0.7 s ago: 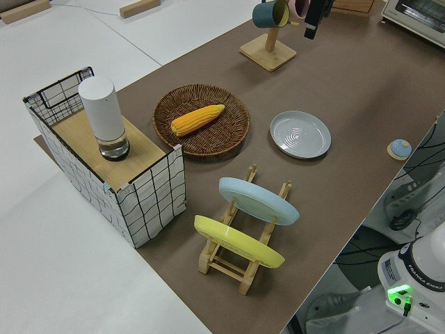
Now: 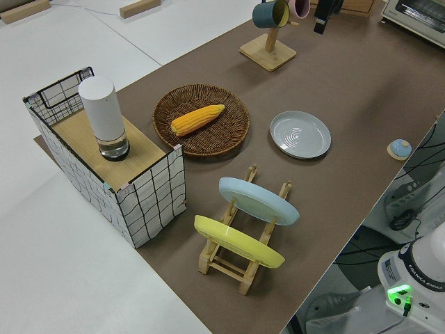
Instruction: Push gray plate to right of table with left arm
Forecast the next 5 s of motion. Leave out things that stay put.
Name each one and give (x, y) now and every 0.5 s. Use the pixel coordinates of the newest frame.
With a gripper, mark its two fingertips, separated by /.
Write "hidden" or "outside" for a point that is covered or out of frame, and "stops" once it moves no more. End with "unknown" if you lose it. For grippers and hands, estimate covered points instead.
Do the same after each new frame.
gray plate: (300, 134) (300, 134) (300, 134) (300, 134) (300, 134) (300, 134) (300, 134) (314, 125) (327, 117) (342, 106) (358, 91)
black robot gripper: (318, 33)/(320, 31) (315, 35)/(317, 33) (310, 59)/(312, 57) (303, 93)/(305, 92) (294, 119)/(296, 118) (283, 139)/(285, 138) (275, 159)/(277, 158) (293, 148)/(295, 147) (311, 137)/(313, 135) (330, 124)/(332, 123) (348, 108)/(350, 107)

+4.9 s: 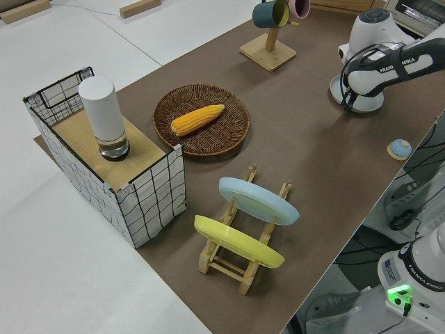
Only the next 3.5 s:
gray plate: (357, 93) (366, 81) (372, 74) stops
black robot gripper: (346, 110)/(348, 109) (358, 98)/(360, 97) (355, 88)/(357, 86) (331, 79)/(333, 78) (307, 70)/(309, 69) (293, 60)/(295, 59) (287, 49)/(289, 48) (284, 43)/(286, 42)

